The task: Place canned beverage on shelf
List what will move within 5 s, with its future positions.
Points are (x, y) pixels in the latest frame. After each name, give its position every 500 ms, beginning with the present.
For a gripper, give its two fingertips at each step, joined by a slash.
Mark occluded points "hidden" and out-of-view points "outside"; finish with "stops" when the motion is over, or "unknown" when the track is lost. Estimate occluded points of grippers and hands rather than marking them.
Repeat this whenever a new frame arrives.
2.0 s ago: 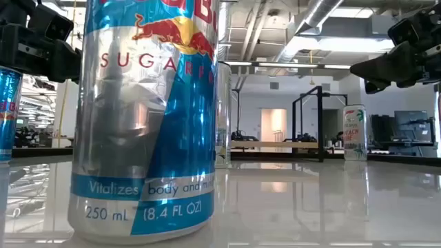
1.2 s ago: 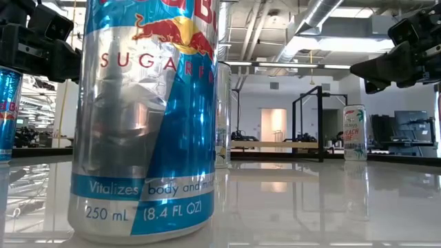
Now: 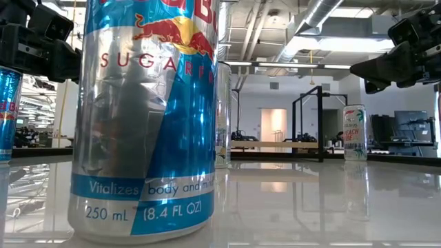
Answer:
robot's left gripper: (108, 67)/(107, 67) (110, 69)/(110, 68) (109, 68)/(109, 68) (116, 39)/(116, 38) (120, 47)/(119, 44) (117, 49)/(126, 44) (113, 67)/(127, 68) (108, 99)/(122, 102) (107, 112)/(120, 117) (104, 116)/(117, 120) (105, 117)/(112, 120)
robot's right gripper: (352, 73)/(350, 74) (352, 73)/(350, 74) (352, 69)/(350, 70) (347, 38)/(346, 39) (345, 43)/(342, 46) (342, 46)/(338, 55) (342, 42)/(338, 53) (341, 50)/(337, 61) (341, 55)/(337, 65) (342, 62)/(337, 71) (342, 66)/(338, 74)

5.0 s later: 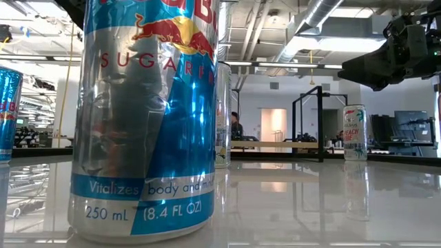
robot's left gripper: (105, 117)/(112, 120) (109, 114)/(116, 116) (103, 108)/(115, 112) (97, 109)/(109, 114) (97, 115)/(108, 119) (101, 121)/(110, 125) (101, 120)/(108, 123) (121, 82)/(129, 84) (148, 41)/(156, 41) (187, 69)/(192, 69) (188, 91)/(192, 90)

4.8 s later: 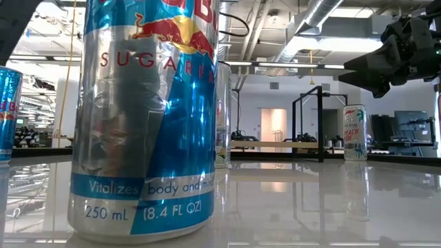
robot's left gripper: (187, 87)/(191, 86) (186, 101)/(191, 100) (189, 103)/(194, 102) (191, 98)/(196, 98) (203, 79)/(206, 74) (207, 79)/(207, 78) (207, 94)/(207, 94) (200, 100)/(200, 100) (195, 102)/(195, 102) (191, 104)/(191, 104) (195, 101)/(195, 101)

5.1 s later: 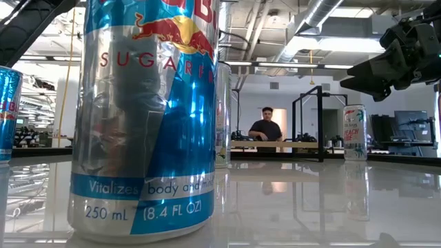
robot's left gripper: (199, 96)/(199, 96) (216, 46)/(216, 46) (201, 17)/(201, 17) (181, 27)/(181, 27) (171, 11)/(170, 11) (172, 21)/(172, 21) (169, 27)/(169, 27) (169, 26)/(168, 25) (165, 18)/(154, 3) outside outside
robot's right gripper: (347, 73)/(340, 85) (345, 59)/(338, 72) (347, 29)/(339, 46) (340, 18)/(332, 38) outside/(317, 4) outside outside outside/(292, 4) outside outside/(288, 9) (282, 3)/(279, 18)

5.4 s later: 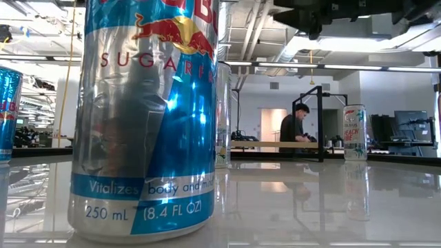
robot's left gripper: (137, 6)/outside (117, 19)/(105, 2) (118, 31)/(106, 15) (123, 34)/(111, 17) (122, 33)/(110, 15) (121, 32)/(107, 14) (119, 31)/(104, 12) (118, 30)/(103, 11) (118, 31)/(103, 11) (118, 30)/(102, 10) (116, 34)/(100, 15)
robot's right gripper: (273, 3)/(272, 18) (266, 2)/(264, 23) (312, 11)/(304, 34) (327, 26)/(321, 38) (312, 23)/(304, 38) outside/(326, 17) outside/(355, 18) outside/(418, 28) outside outside outside

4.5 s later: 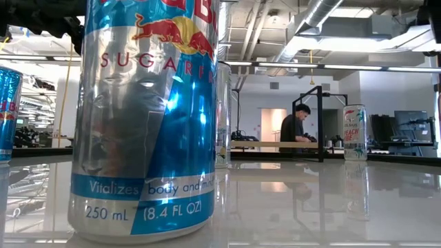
robot's left gripper: (118, 30)/(102, 10) (116, 34)/(100, 15) (116, 36)/(100, 17) (113, 29)/(94, 7) (112, 14)/outside (105, 39)/(95, 24) (78, 52)/(67, 40) (40, 56)/(19, 37) (27, 68)/(5, 54) (26, 71)/(3, 58) (29, 73)/(1, 57)
robot's right gripper: outside outside (399, 18)/(391, 39) (316, 9)/(309, 29) (314, 7)/(300, 33) outside/(306, 17) outside/(315, 10) outside/(319, 6) outside/(317, 8) outside/(319, 17) outside/(318, 16)

